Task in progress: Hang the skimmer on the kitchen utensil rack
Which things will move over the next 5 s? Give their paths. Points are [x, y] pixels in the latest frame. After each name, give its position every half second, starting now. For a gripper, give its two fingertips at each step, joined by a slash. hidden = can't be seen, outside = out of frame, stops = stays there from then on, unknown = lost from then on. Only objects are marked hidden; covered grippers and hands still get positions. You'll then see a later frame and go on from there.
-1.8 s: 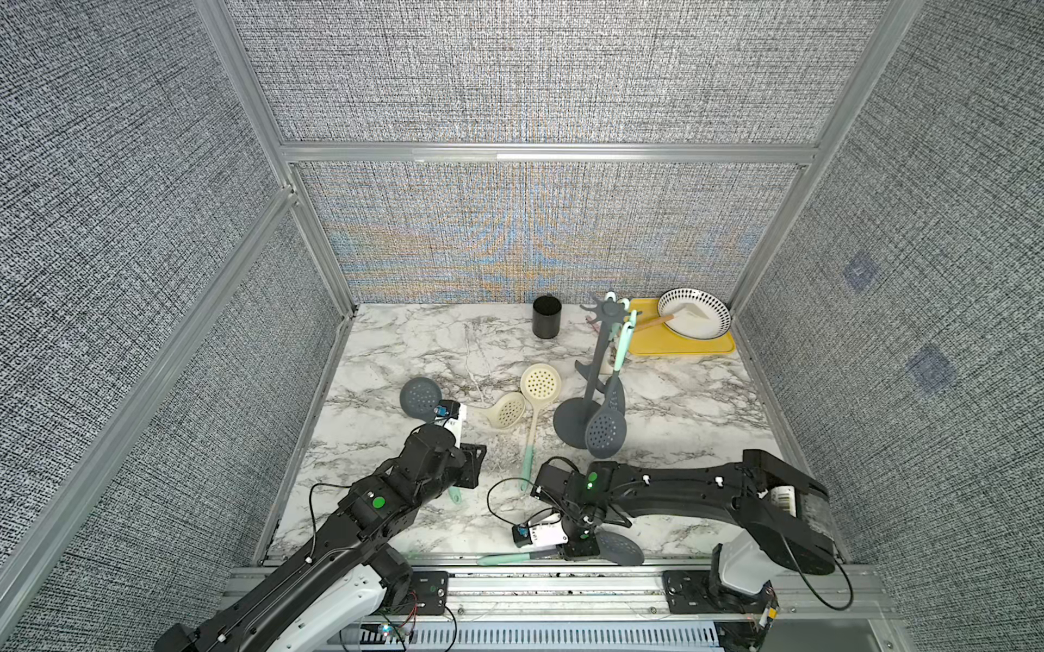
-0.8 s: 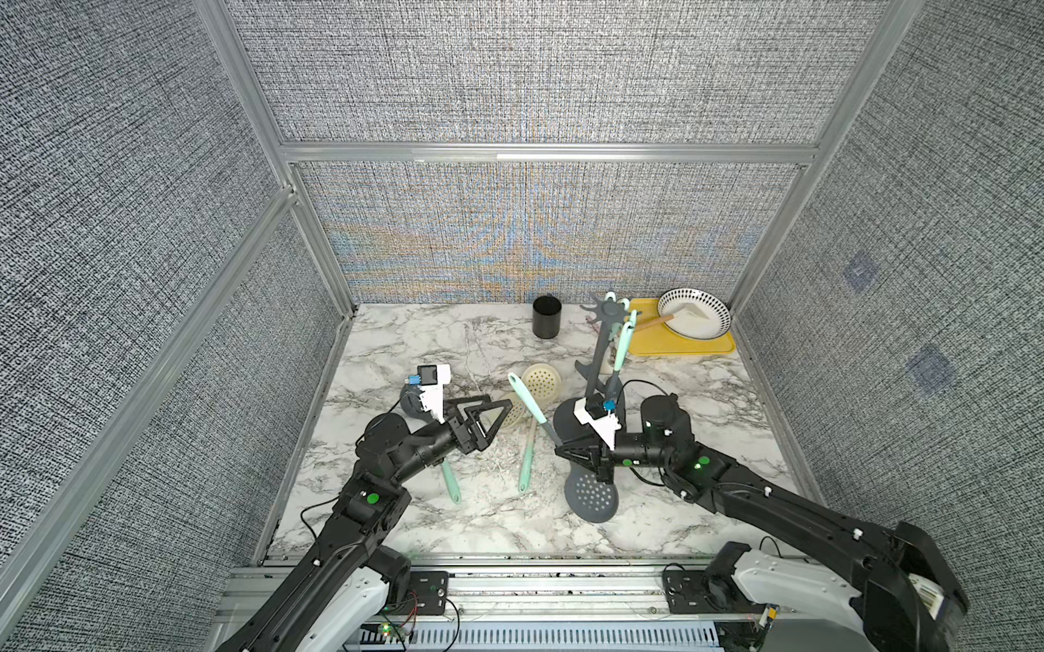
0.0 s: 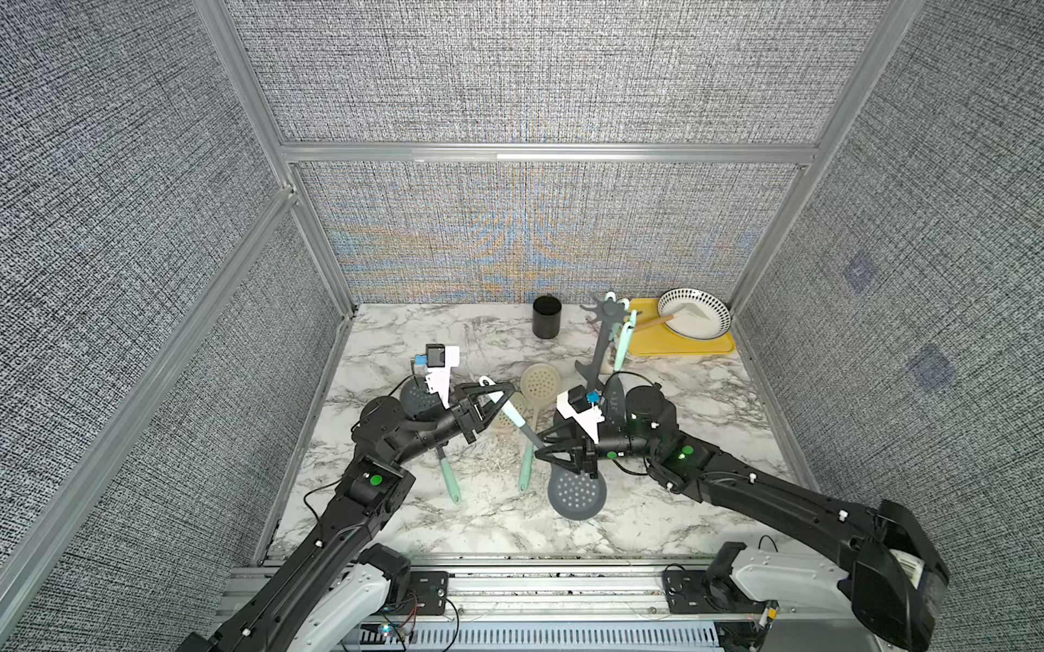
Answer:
dark skimmer with mint handle: [551, 455] [541, 442] [538, 437] [539, 437] [557, 439] [621, 440] [663, 438] [674, 425] stops
robot's left gripper: [511, 384]/[513, 386] [501, 376]/[505, 377] [501, 374]/[505, 374] [500, 375]/[505, 375] [484, 370]/[514, 375] [515, 364]/[538, 381] [574, 341]/[585, 366] [600, 344]/[602, 361] [609, 351]/[610, 362] stops
robot's right gripper: [535, 454]/[536, 438] [508, 431]/[524, 401] [494, 406]/[509, 386] [495, 404]/[504, 392] [514, 411]/[519, 405] [599, 409]/[604, 404] [652, 393]/[658, 390] [663, 376]/[669, 373] [661, 380]/[666, 378] stops

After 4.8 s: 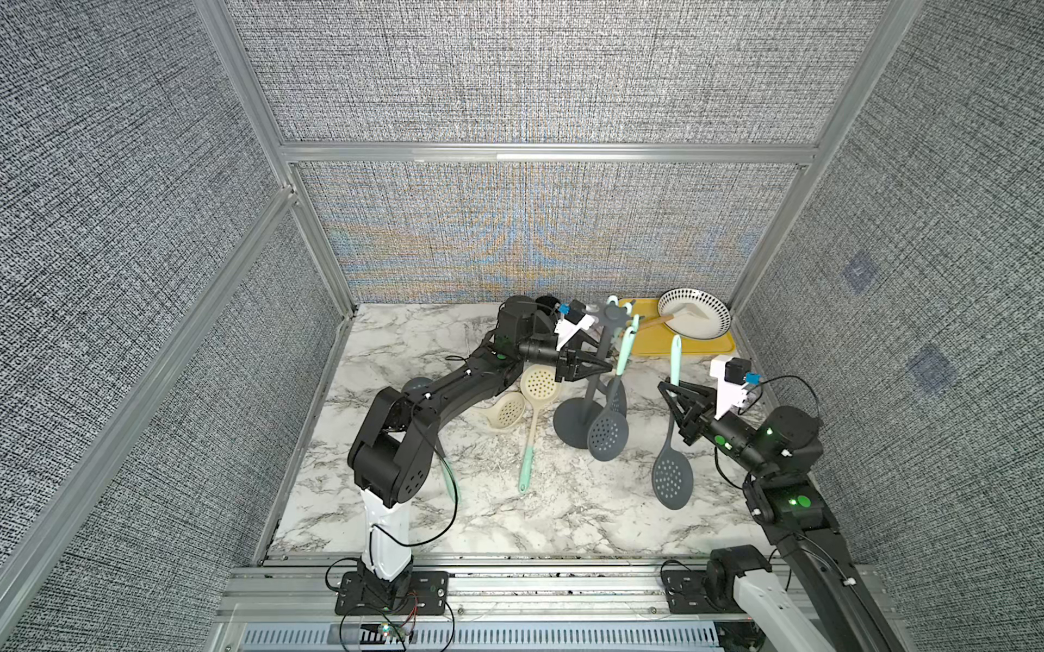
dark skimmer with mint handle: [672, 432] [674, 432] [675, 432] [677, 432] [675, 429] [674, 426] [677, 418] [676, 395] [673, 361] [660, 347] [649, 343]
grey utensil rack: [592, 377] [587, 370] [582, 364] stops
dark skimmer with mint handle: [613, 399] [614, 381] [615, 363] [614, 342] [610, 334] stops
robot's left gripper: [612, 354]/[612, 368] [613, 357]/[613, 363] [598, 340]/[603, 346] [585, 323]/[594, 326] [577, 327]/[586, 327] [554, 337]/[598, 334] [558, 352]/[606, 354] [549, 374]/[596, 390] [523, 354]/[561, 370] [531, 359]/[566, 375] [532, 360]/[567, 376]
robot's right gripper: [660, 383]/[665, 380] [660, 384]/[665, 381] [662, 383]/[667, 380] [664, 383]/[670, 380] [663, 380]/[668, 377] [664, 378]/[669, 376] [670, 370]/[676, 368] [650, 356]/[655, 352] [647, 330]/[648, 324] [631, 321]/[630, 316] [625, 320]/[624, 314]

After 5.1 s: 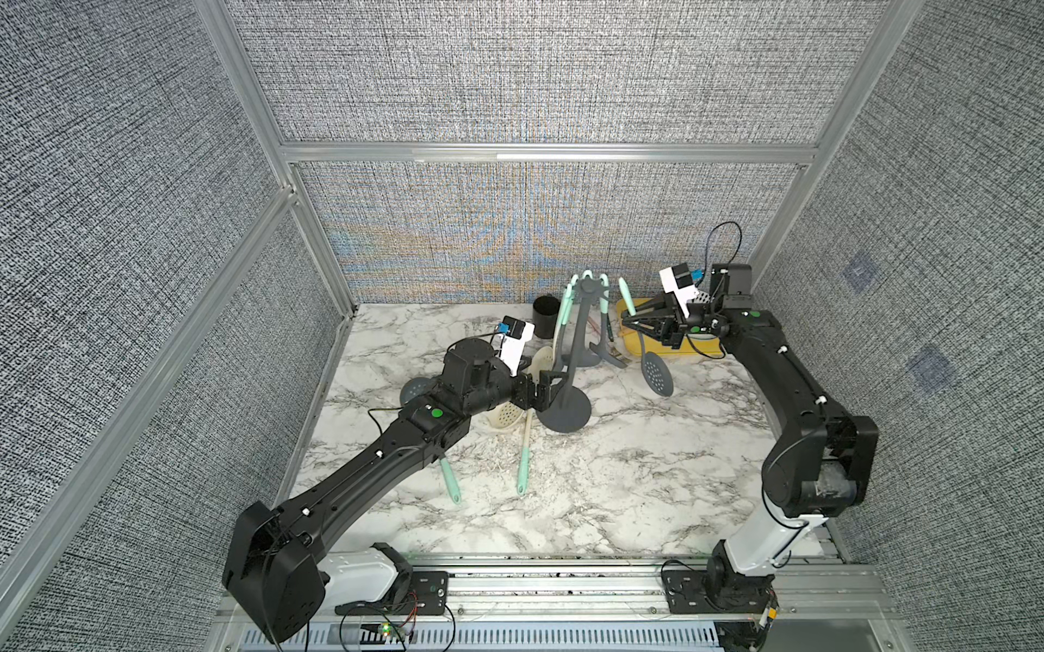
dark skimmer with mint handle: [648, 342] [634, 347] [617, 350] [605, 346] stops
dark skimmer with mint handle: [432, 432] [432, 432] [432, 432] [432, 432] [432, 432] [432, 432] [432, 432] [423, 425] [471, 379] [507, 390] [534, 409]
robot's left gripper: [532, 360]/[567, 376] [533, 361]/[568, 377] [519, 360]/[556, 376] [453, 398]/[497, 401] [426, 442]/[466, 429] [429, 445]/[453, 437] [437, 443]/[443, 441] [427, 427]/[431, 426] [470, 387]/[474, 388] [493, 398]/[495, 402] [516, 402]/[515, 406]
robot's right gripper: [624, 320]/[623, 315] [617, 326]/[616, 321] [613, 335]/[611, 320] [633, 351]/[645, 335] [590, 431]/[604, 416] [576, 441]/[590, 426] [581, 442]/[594, 426] [589, 441]/[603, 427] [602, 423]/[616, 411] [604, 406]/[624, 385] [625, 379]/[645, 351]

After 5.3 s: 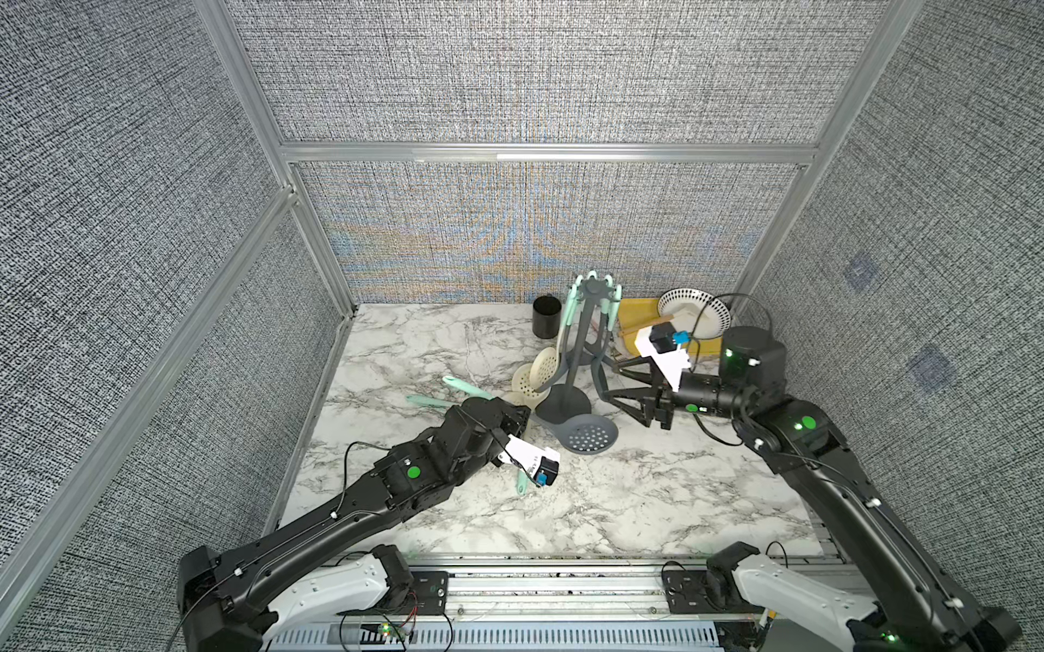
dark skimmer with mint handle: [540, 419] [562, 423] [569, 425] [569, 427] [600, 417] [618, 417] [611, 421] [600, 426] [591, 430] [583, 430] [582, 428]
robot's left gripper: [527, 409]/[525, 412] [548, 412]/[547, 415] [558, 415]/[556, 417] [560, 416]/[557, 420] [550, 388]/[542, 420] [508, 360]/[543, 405] [505, 374]/[542, 385] [532, 362]/[547, 365] [541, 362]/[544, 362] [530, 365]/[534, 364] [531, 363]/[535, 363]
robot's right gripper: [602, 394]/[612, 369] [567, 430]/[571, 410] [559, 432]/[561, 414] [557, 433]/[557, 428] [583, 419]/[585, 413] [603, 413]/[607, 408] [592, 418]/[595, 413] [580, 430]/[581, 424] [572, 430]/[577, 416] [544, 417]/[559, 387] [535, 398]/[542, 384]

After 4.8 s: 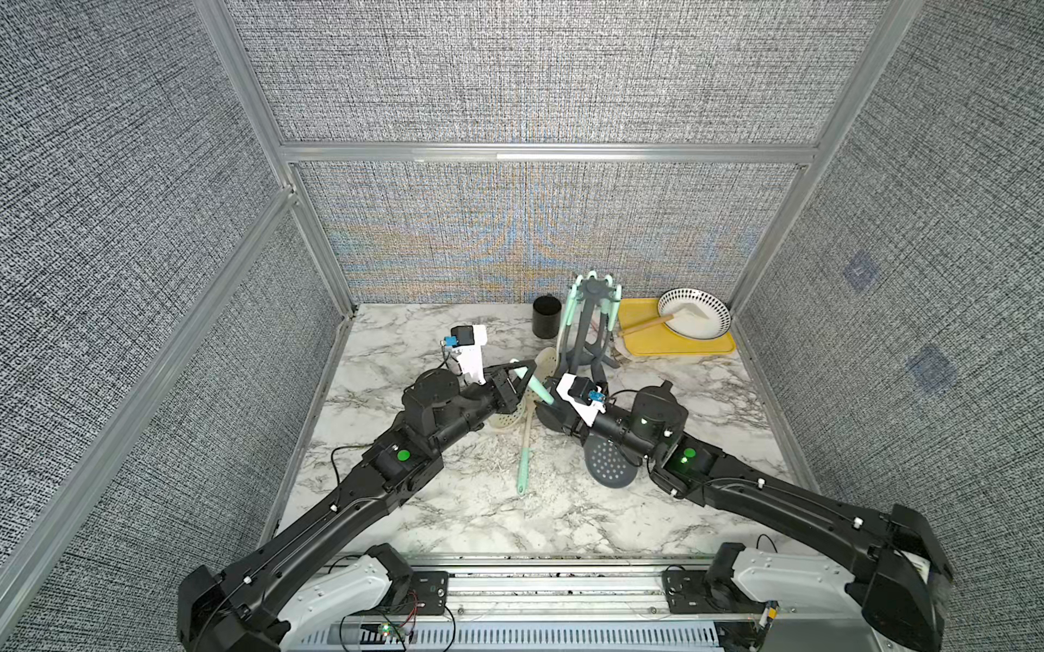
dark skimmer with mint handle: [581, 430] [584, 424] [596, 425] [627, 402] [640, 382] [633, 378] [631, 377] [625, 372] [626, 368] [628, 364] [614, 374]
robot's left gripper: [530, 364]/[534, 363] [531, 363]/[535, 363] [514, 353]/[547, 357] [520, 351]/[557, 366] [558, 351]/[592, 371] [561, 349]/[595, 370] [562, 351]/[595, 370] [563, 351]/[596, 370] [561, 354]/[593, 373] [557, 355]/[589, 373] [580, 348]/[610, 370]
robot's right gripper: [535, 401]/[547, 379] [536, 394]/[540, 387] [554, 396]/[559, 389] [612, 366]/[618, 362] [624, 335]/[631, 333] [617, 337]/[623, 334] [616, 336]/[622, 334] [611, 340]/[617, 337] [603, 334]/[609, 332] [618, 338]/[623, 336] [607, 357]/[611, 354]

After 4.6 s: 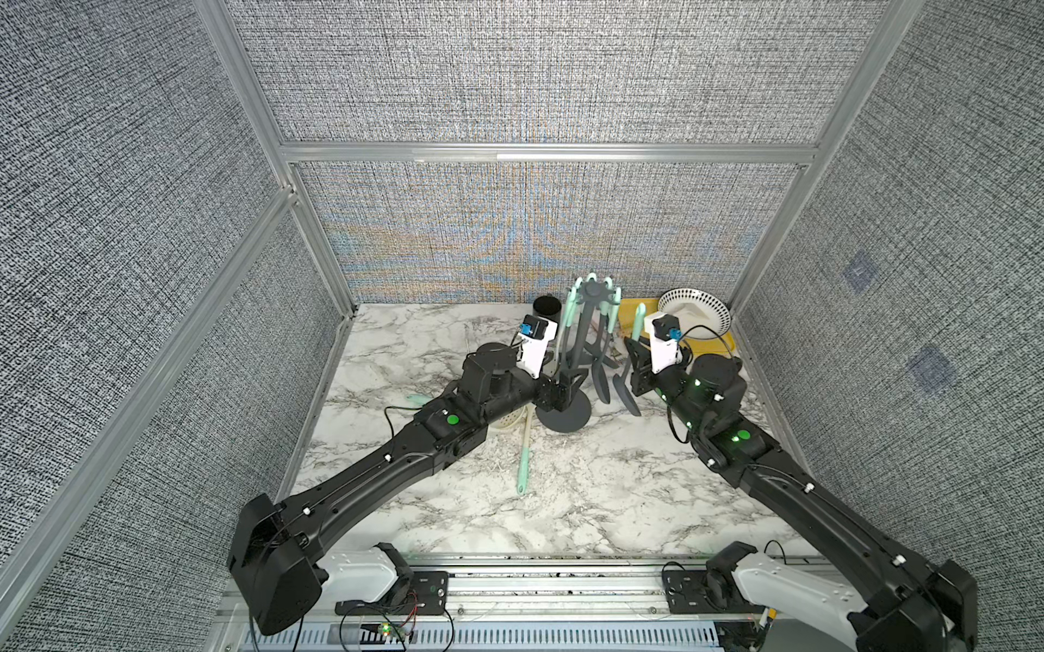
dark skimmer with mint handle: [628, 363] [611, 377] [594, 391] [584, 401] [580, 409] [575, 417] [576, 419] [576, 420] [578, 419] [588, 417] [610, 406]
robot's left gripper: [554, 355]/[587, 372] [588, 346]/[618, 370] [597, 336]/[623, 354] [604, 349]/[612, 355] [574, 346]/[580, 352] [600, 366]/[601, 377] [601, 369]/[602, 380] [602, 369]/[602, 380] [602, 371]/[603, 382] [592, 349]/[600, 394] [561, 326]/[588, 359]
robot's right gripper: [625, 338]/[630, 336] [601, 362]/[605, 358] [588, 371]/[591, 368] [586, 375]/[589, 371] [590, 413]/[596, 376] [578, 430]/[572, 393] [573, 410]/[569, 390] [575, 408]/[570, 394] [572, 404]/[570, 397] [582, 404]/[580, 396] [587, 368]/[591, 363]

